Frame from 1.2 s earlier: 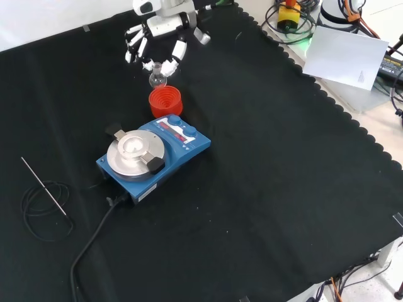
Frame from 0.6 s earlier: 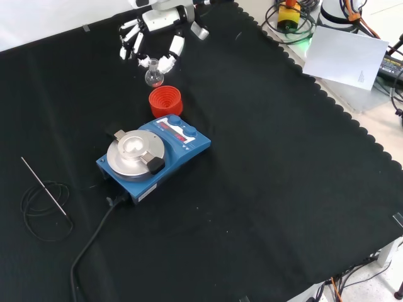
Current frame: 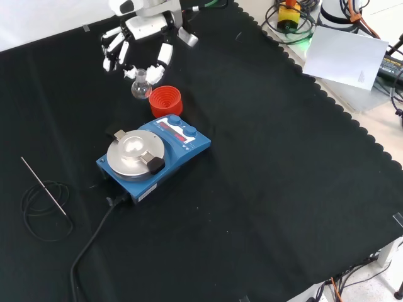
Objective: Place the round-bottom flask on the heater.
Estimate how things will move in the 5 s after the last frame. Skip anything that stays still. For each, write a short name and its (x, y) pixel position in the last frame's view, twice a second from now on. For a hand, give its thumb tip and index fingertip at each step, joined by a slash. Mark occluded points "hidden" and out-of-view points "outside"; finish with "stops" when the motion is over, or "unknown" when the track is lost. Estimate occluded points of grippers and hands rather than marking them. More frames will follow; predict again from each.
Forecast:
clear glass round-bottom flask: (141, 86) (138, 103) (139, 121) (134, 125) (131, 129) (128, 132) (131, 134) (133, 135) (133, 138) stops
white five-fingered robot hand: (149, 79)/(134, 75) (146, 95)/(130, 92) (146, 113)/(130, 111) (142, 118)/(126, 116) (137, 122)/(122, 120) (135, 125)/(120, 123) (137, 126)/(122, 124) (139, 128)/(124, 126) (139, 131)/(124, 129) (139, 130)/(125, 128) (140, 127)/(121, 126)

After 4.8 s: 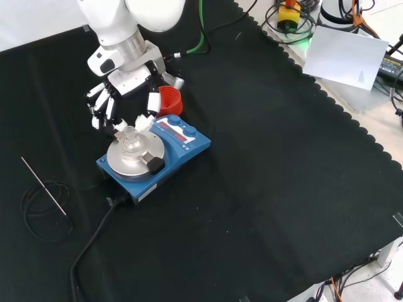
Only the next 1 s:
white five-fingered robot hand: (139, 128)/(124, 127) (143, 125)/(116, 125) (149, 115)/(110, 114)

